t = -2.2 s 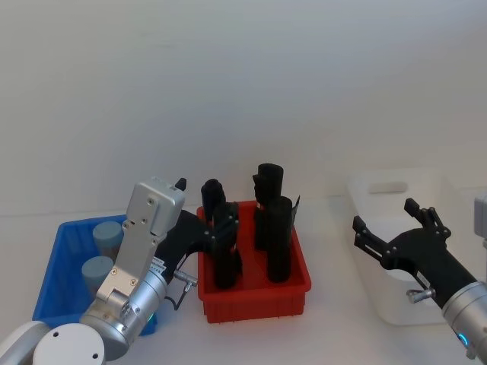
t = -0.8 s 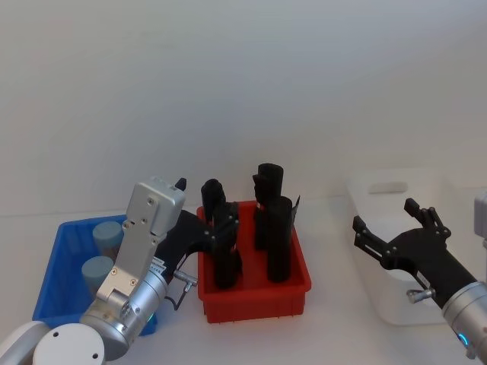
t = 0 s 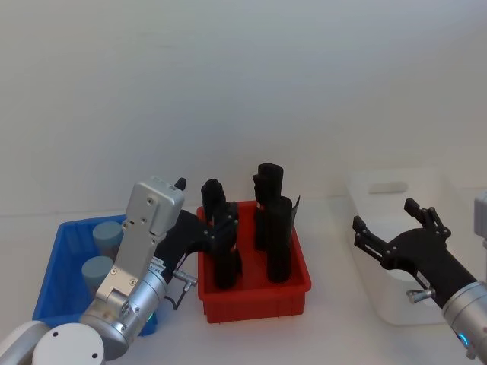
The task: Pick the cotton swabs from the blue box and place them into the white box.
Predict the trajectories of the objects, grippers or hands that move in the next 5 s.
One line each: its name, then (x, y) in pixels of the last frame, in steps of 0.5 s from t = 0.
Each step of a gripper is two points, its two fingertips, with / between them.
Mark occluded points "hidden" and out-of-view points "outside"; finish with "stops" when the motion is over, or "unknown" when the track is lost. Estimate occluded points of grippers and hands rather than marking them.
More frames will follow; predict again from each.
cotton swab jar with blue lid: (100, 283) hidden hidden (100, 283) (100, 283) (100, 283) (100, 283) (100, 283) (101, 276) (113, 247) (152, 229)
robot's left gripper: (181, 185)/(231, 207) (162, 182)/(212, 203) (139, 200)/(186, 217) (109, 220)/(156, 229) (82, 240)/(128, 242) (68, 255)/(112, 255) (69, 261)/(113, 259) (75, 265)/(116, 263) (82, 260)/(110, 260) (95, 226)/(124, 230) (133, 195)/(162, 204)

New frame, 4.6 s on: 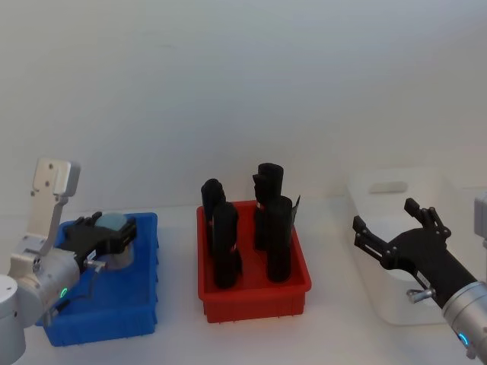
cotton swab jar with blue lid: (116, 241) (161, 226) (206, 211) (238, 204) (252, 201) (255, 201) stops
robot's left gripper: (101, 218)/(130, 224) (145, 192)/(174, 202) (197, 181)/(224, 195) (236, 173)/(262, 189) (248, 170)/(274, 187) (251, 169)/(277, 186) stops
robot's right gripper: (356, 220)/(406, 203) (356, 220)/(406, 203) (356, 220)/(406, 203) (356, 220)/(406, 203) (353, 221)/(402, 202) (330, 222)/(376, 195) (288, 227)/(328, 191) (259, 226)/(294, 188) (254, 226)/(287, 191) (246, 226)/(276, 190) (240, 220)/(266, 189)

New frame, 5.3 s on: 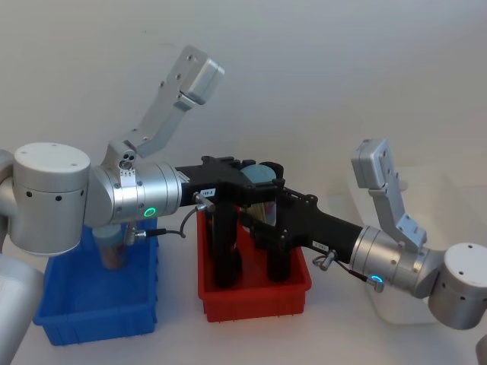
cotton swab jar with blue lid: (258, 199) (261, 198) (265, 195) (309, 188) (354, 182) (407, 184) (429, 230) (443, 287) (439, 295) stops
robot's right gripper: (241, 216)/(260, 194) (242, 213)/(261, 192) (248, 209)/(267, 188) (282, 200)/(303, 182) (333, 191)/(358, 177) (386, 192)/(414, 181) (428, 217)/(458, 210) (429, 236)/(470, 229) (429, 230)/(475, 223) (435, 206)/(484, 197) (439, 184)/outside

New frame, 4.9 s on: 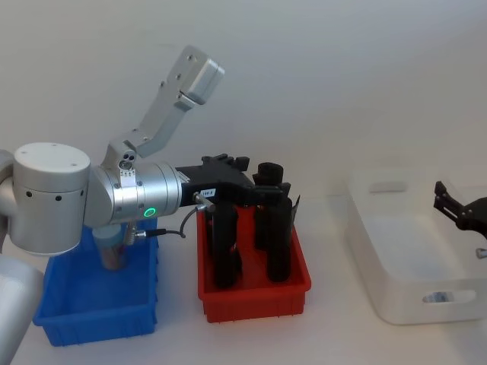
robot's left gripper: (246, 165)/(284, 191) (240, 167)/(279, 193) (224, 171)/(265, 198) (209, 174)/(253, 201) (192, 181)/(239, 205) (182, 185)/(232, 208) stops
robot's right gripper: (438, 185)/outside (412, 196)/(463, 181) (359, 220)/(408, 202) (356, 220)/(406, 203) (356, 220)/(406, 203) (356, 220)/(406, 203) (356, 221)/(405, 203) (348, 221)/(395, 203) (325, 220)/(368, 202) (298, 222)/(337, 202) (276, 224)/(312, 204)

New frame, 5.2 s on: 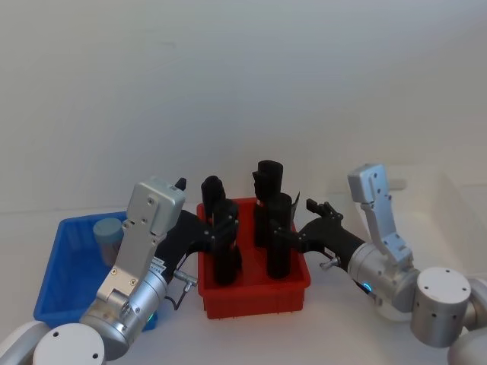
black garbage bag roll: (279, 236) (279, 235) (279, 234) (285, 216) (304, 192) (346, 176) (399, 177) (412, 211) (416, 238) (415, 243) (413, 244)
robot's right gripper: (271, 223)/(306, 203) (264, 220)/(293, 203) (266, 214)/(283, 204) (270, 198)/(289, 187) (290, 171)/(311, 161) (335, 151)/(359, 144) (391, 151)/(417, 146) (416, 170)/(442, 166) (410, 184)/(453, 178) (411, 183)/(459, 177) (412, 181)/(461, 175)

